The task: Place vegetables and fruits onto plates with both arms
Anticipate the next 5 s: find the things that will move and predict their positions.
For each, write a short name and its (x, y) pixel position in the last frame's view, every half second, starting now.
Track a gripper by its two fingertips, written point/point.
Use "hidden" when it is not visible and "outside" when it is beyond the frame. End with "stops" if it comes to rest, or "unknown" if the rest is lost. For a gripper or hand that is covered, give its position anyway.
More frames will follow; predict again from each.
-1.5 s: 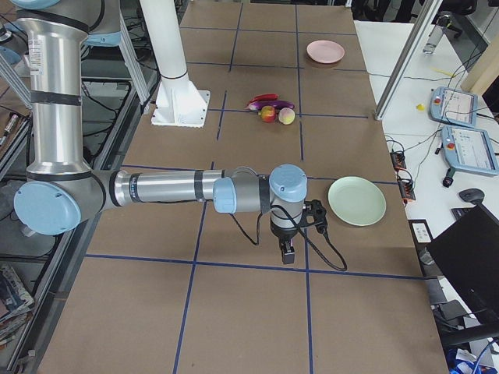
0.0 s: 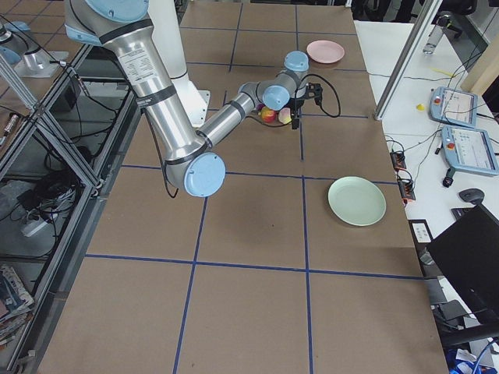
red-yellow pomegranate: (267, 114) (267, 114) (267, 114) (267, 114) (267, 114) (268, 113) (281, 122) (306, 141) (331, 159) (344, 177) (342, 195)
robot's right gripper: (293, 112)/(294, 128) (275, 96)/(275, 110) (268, 97)/(267, 109) (267, 104)/(267, 115) (267, 106)/(267, 116) (267, 108)/(268, 117) (270, 101)/(270, 110) (287, 101)/(289, 110) (327, 133)/(333, 145) (345, 179)/(353, 192) (340, 190)/(349, 205)

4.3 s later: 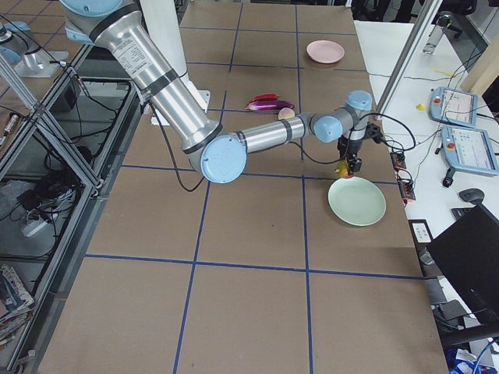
red-yellow pomegranate: (345, 169) (343, 186) (341, 203) stops
pale peach: (286, 116) (286, 116) (286, 116) hidden (286, 116) (286, 116) (287, 116) (288, 115) (290, 114) (320, 142) (351, 169)
robot's right gripper: (341, 160)/(349, 172) (342, 189)/(350, 203) (344, 179)/(353, 195) (339, 131)/(346, 147) (312, 93)/(315, 107) (290, 94)/(295, 106) (285, 103)/(291, 114) (282, 109)/(288, 119) (286, 108)/(291, 117) (320, 116)/(327, 125) (349, 159)/(359, 171)

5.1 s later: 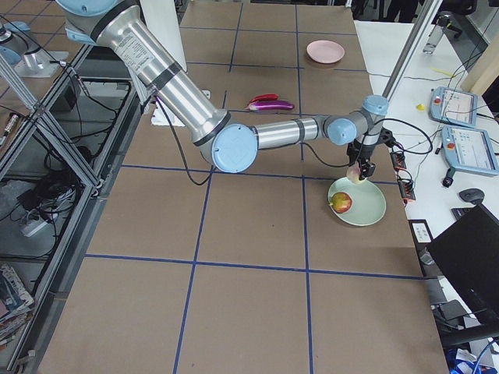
pale peach: (356, 174) (355, 179) (353, 185) (353, 182) hidden (353, 182) stops
purple eggplant: (271, 105) (271, 105) (271, 105) (271, 105) (271, 105) (271, 105) (271, 105) (271, 105) (271, 105) (276, 100) (281, 94)
robot's left gripper: outside outside outside outside (290, 6)/(287, 11) (289, 26)/(288, 31) (279, 52)/(280, 59) (270, 79)/(272, 88) (262, 96)/(265, 107) (260, 104)/(263, 115) (263, 108)/(264, 112)
robot's right gripper: (351, 167)/(360, 179) (350, 186)/(359, 199) (360, 173)/(370, 190) (362, 171)/(371, 191) (332, 206)/(340, 230) (280, 221)/(283, 246) (259, 216)/(259, 242) stops

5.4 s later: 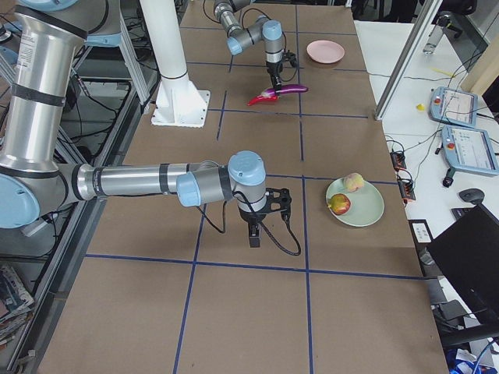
purple eggplant: (285, 90) (301, 74) (317, 58) (325, 50) stops
red chili pepper: (264, 98) (264, 98) (264, 98) (264, 98) (264, 98) (264, 98) (264, 98) (264, 98) (265, 97) (266, 96) (282, 83)
robot's left gripper: (274, 93)/(276, 97) (298, 62)/(300, 64) (311, 53)/(311, 56) (313, 51)/(314, 54) (315, 49)/(316, 55) (310, 47)/(312, 54) (278, 73)/(281, 82) (258, 90)/(262, 100) (258, 95)/(260, 105) (259, 99)/(260, 103) (278, 84)/(279, 86)
robot's right gripper: (257, 218)/(257, 243) (255, 213)/(257, 238) (246, 198)/(248, 222) (243, 198)/(246, 223) stops

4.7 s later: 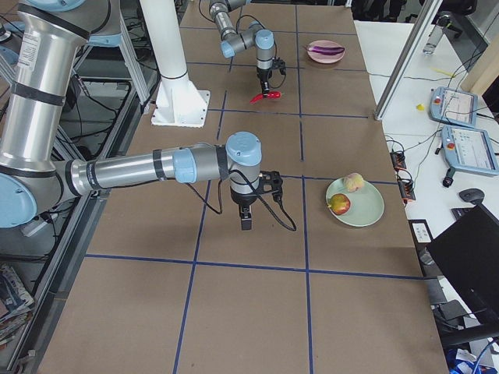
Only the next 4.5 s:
red chili pepper: (267, 96) (289, 79) (308, 67) (328, 56) stops
robot's left gripper: (262, 98)/(263, 100) (290, 72)/(292, 74) (317, 49)/(318, 52) (324, 51)/(325, 54) (318, 40)/(321, 46) (306, 18)/(305, 25) outside/(276, 5) outside stops
robot's right gripper: (244, 203)/(246, 227) (244, 202)/(246, 227) (244, 202)/(246, 226) (244, 202)/(246, 226) (245, 203)/(247, 227) (246, 203)/(248, 228) (244, 210)/(245, 235) (237, 218)/(238, 245) stops

